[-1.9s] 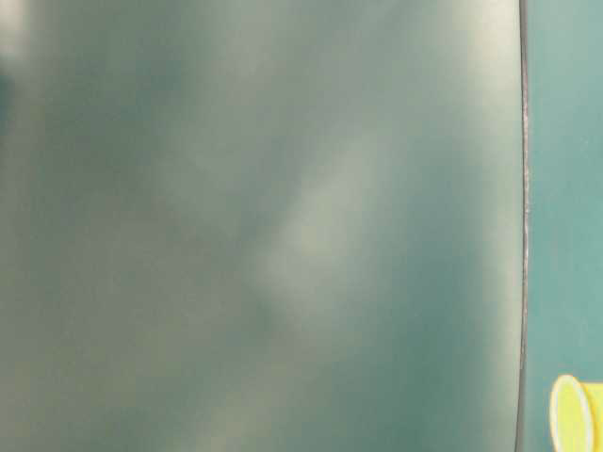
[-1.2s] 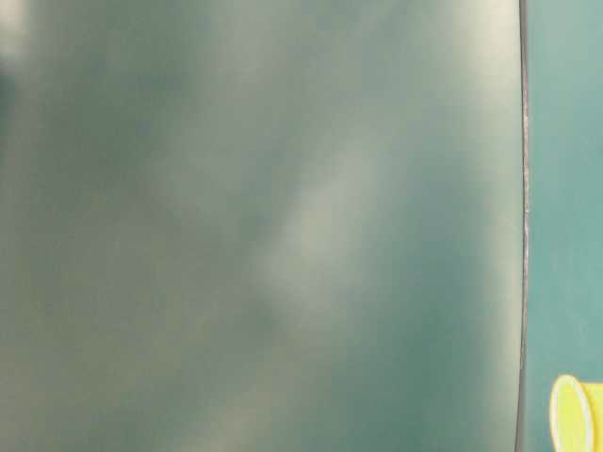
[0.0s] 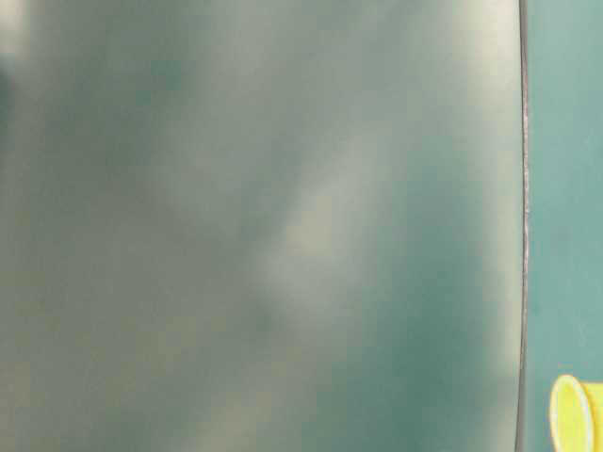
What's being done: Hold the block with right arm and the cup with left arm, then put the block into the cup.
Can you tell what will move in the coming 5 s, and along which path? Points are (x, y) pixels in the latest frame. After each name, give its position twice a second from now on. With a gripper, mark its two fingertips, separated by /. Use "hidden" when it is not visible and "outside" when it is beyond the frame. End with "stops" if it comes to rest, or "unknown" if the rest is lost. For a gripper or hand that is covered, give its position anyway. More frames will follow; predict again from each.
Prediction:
yellow-orange cup: (584, 419) (584, 419) (585, 410) (587, 400) (588, 391) (586, 378) (580, 329) (578, 272) (578, 260) stops
right gripper: outside outside outside outside (601, 365)/(601, 363) (601, 355)/(601, 352) (601, 307)/(601, 305) (601, 246)/(601, 247) (601, 233)/(601, 235) stops

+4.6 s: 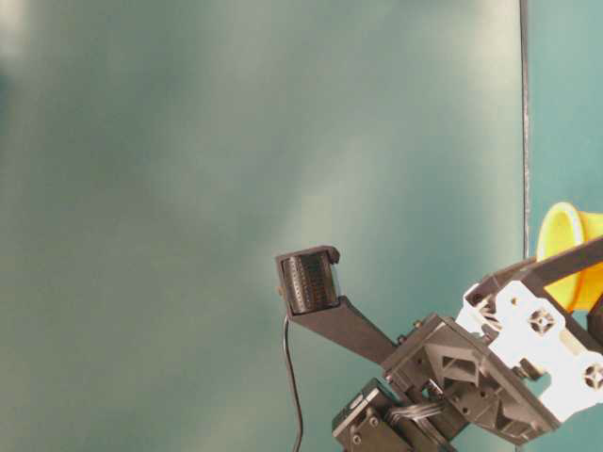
yellow-orange cup: (578, 260) (578, 259) (578, 259) (567, 219) (561, 200) (561, 198) (561, 198) (562, 199) (568, 207) stops
orange block: hidden hidden hidden (478, 55) (466, 178) (460, 206) hidden hidden hidden hidden hidden
left gripper: outside outside outside (491, 49)/(474, 54) (479, 181)/(462, 183) (475, 212)/(455, 212) (481, 212)/(449, 213) stops
right gripper: (601, 234)/(601, 235) (601, 233)/(601, 235) (601, 233)/(601, 235) (601, 184)/(594, 188) (601, 159)/(587, 167) (601, 156)/(586, 165) (601, 156)/(586, 165) (601, 158)/(588, 166) (601, 167)/(596, 174) stops

